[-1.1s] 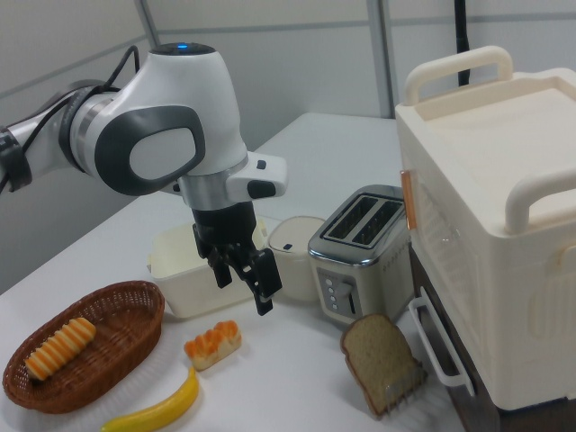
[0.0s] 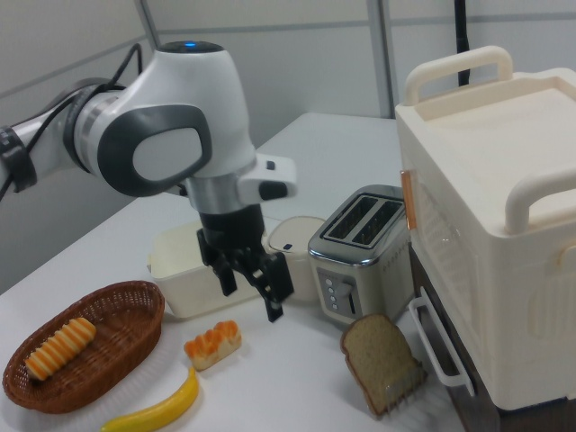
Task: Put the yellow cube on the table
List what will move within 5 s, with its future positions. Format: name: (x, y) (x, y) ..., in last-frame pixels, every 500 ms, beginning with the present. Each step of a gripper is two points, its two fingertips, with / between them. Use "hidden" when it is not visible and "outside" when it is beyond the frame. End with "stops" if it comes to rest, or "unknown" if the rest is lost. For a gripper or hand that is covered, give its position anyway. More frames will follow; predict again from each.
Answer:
gripper: (276, 318)/(234, 295) (336, 402)/(296, 356) outside/(339, 409) outside outside outside outside outside outside (310, 382)/(289, 367) (268, 353)/(251, 340)

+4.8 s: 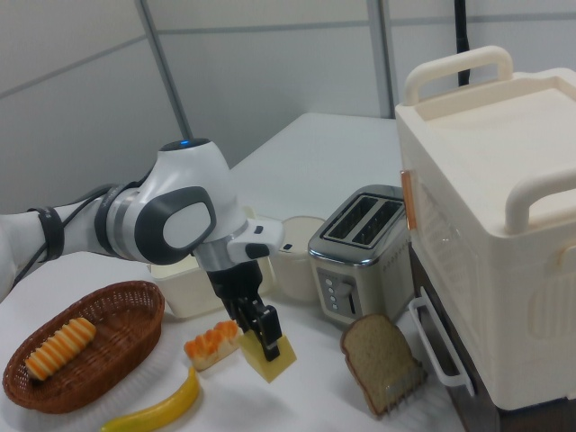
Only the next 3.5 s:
yellow cube: (266, 354) (263, 347) (277, 351) (304, 362) (310, 361) (315, 359) stops
gripper: (274, 357)/(257, 344) (268, 349)/(251, 336) (258, 341)/(241, 329) (261, 336)/(235, 317) (266, 321)/(237, 304) (277, 307)/(243, 287) (274, 310)/(239, 286) (269, 314)/(232, 291)

